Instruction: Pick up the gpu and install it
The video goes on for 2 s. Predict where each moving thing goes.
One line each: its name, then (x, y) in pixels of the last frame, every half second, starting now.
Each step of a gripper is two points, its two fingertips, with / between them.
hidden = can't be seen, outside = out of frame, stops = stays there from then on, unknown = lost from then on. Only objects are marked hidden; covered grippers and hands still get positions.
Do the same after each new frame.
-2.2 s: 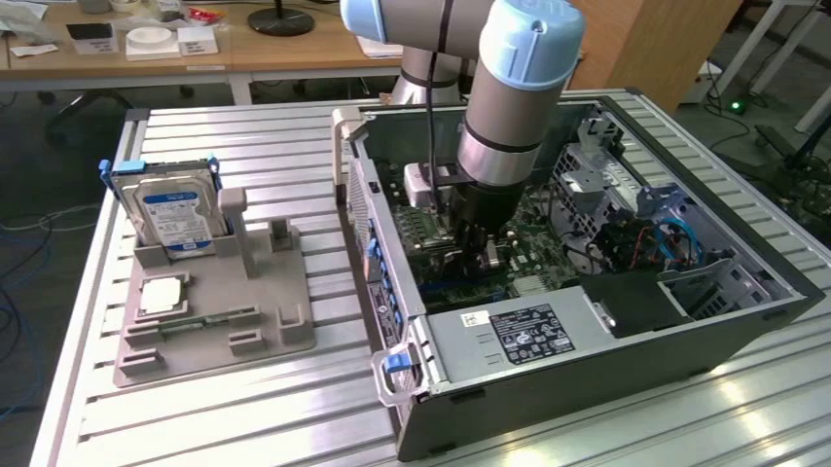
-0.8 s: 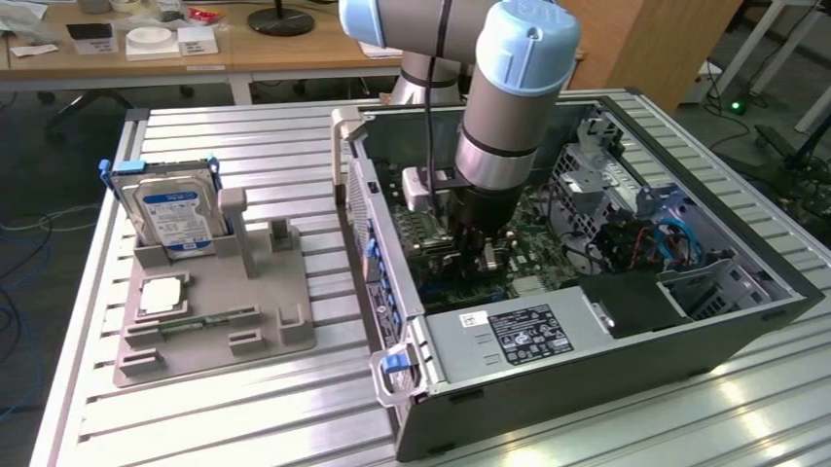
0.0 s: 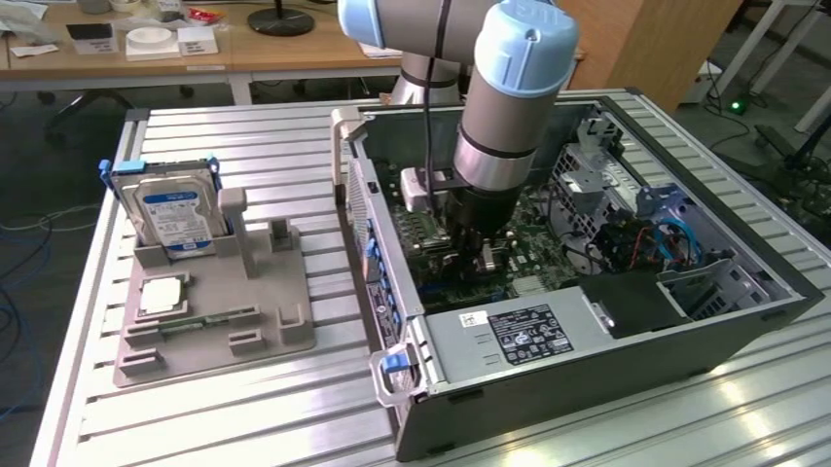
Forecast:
gripper: (456, 271)/(460, 283) (456, 269)/(461, 285) (458, 261)/(464, 277) (461, 251)/(467, 267) (464, 242)/(470, 258)

